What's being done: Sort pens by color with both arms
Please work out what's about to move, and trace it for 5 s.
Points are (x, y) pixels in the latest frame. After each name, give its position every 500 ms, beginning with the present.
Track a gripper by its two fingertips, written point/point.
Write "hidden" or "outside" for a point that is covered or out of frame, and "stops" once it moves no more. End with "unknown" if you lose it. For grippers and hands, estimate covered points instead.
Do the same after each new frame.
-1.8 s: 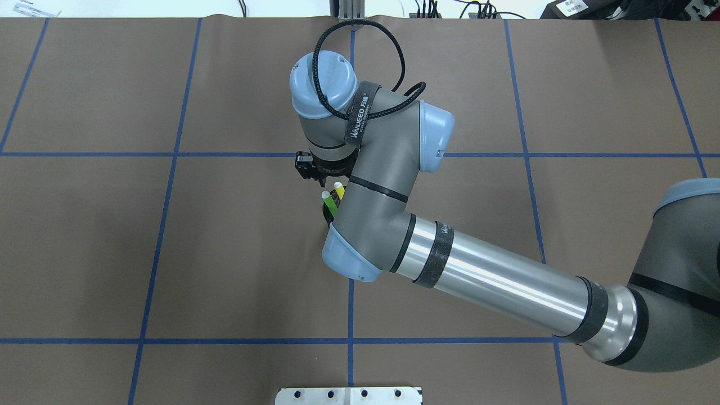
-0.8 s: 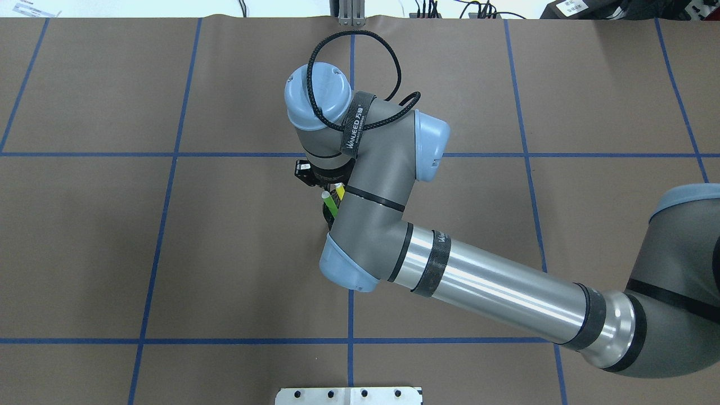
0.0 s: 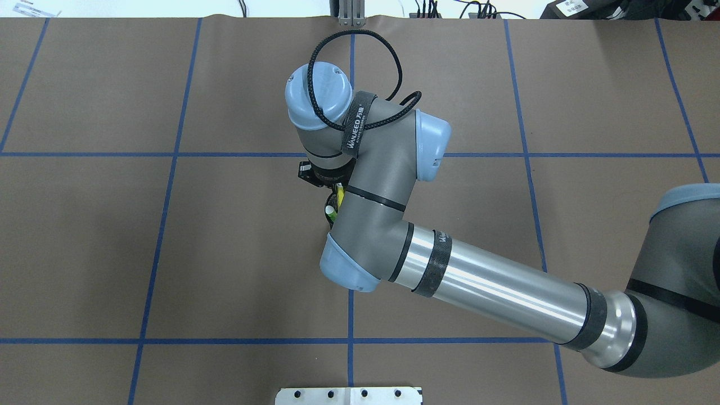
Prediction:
yellow marker: (342, 206) (342, 202) (353, 168) hidden hidden hidden hidden hidden (359, 194) stops
green marker: (336, 220) hidden (352, 214) (352, 214) (352, 214) (348, 221) stops
robot's left gripper: outside outside outside outside outside outside outside outside outside outside (48, 89)/(107, 87)
robot's right gripper: (336, 189)/(346, 190) (336, 188)/(345, 188) (346, 151)/(356, 151) (356, 123)/(366, 123) (356, 136)/(365, 135) (353, 163)/(361, 163) (351, 171)/(359, 170) (352, 171)/(361, 170) (339, 164)/(378, 160) (413, 153)/(457, 149) (512, 145)/(556, 135)

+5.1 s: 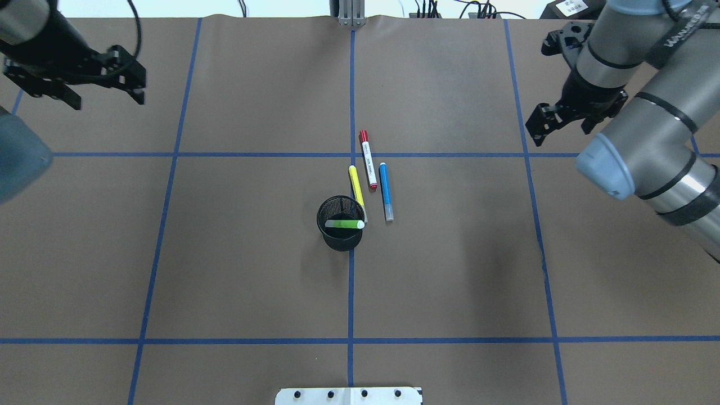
robot's left gripper: (80, 103)/(139, 99) (227, 175)/(281, 162) (321, 202)/(365, 178) (343, 229)/(380, 208) (345, 233)/(372, 218) (345, 230)/(366, 218) (349, 230)/(363, 221) (353, 228)/(361, 223) (353, 222)/(362, 218) (334, 192)/(344, 188) (322, 134)/(332, 130)
robot's right gripper: (534, 143)/(578, 132) (628, 145)/(670, 127) (661, 152)/(702, 132) (664, 152)/(705, 133) stops

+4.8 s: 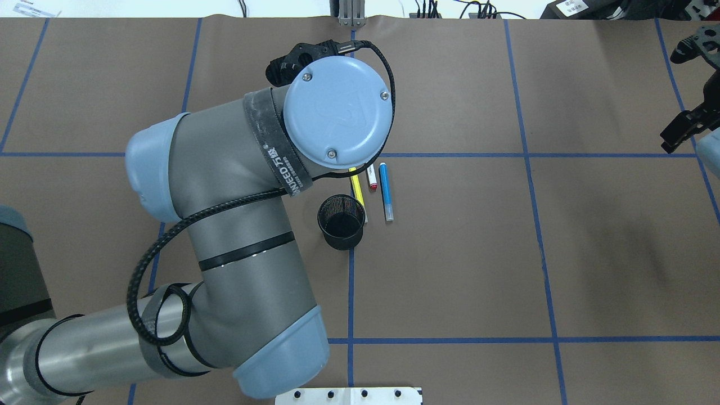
green marker: hidden hidden (322, 134) (329, 156) hidden hidden (330, 170) stops
robot's left gripper: (326, 151)/(336, 148) (319, 117)/(328, 114) (318, 130)/(326, 127) (326, 151)/(334, 148) (309, 163)/(339, 153) (270, 162)/(317, 155) (197, 122)/(251, 123) (76, 53)/(134, 65) outside/(15, 26) outside outside
robot's right gripper: (667, 149)/(708, 130) (668, 151)/(709, 131) (668, 151)/(710, 132) (668, 151)/(710, 132) (668, 150)/(709, 131) (680, 139)/outside (717, 124)/outside outside outside outside outside

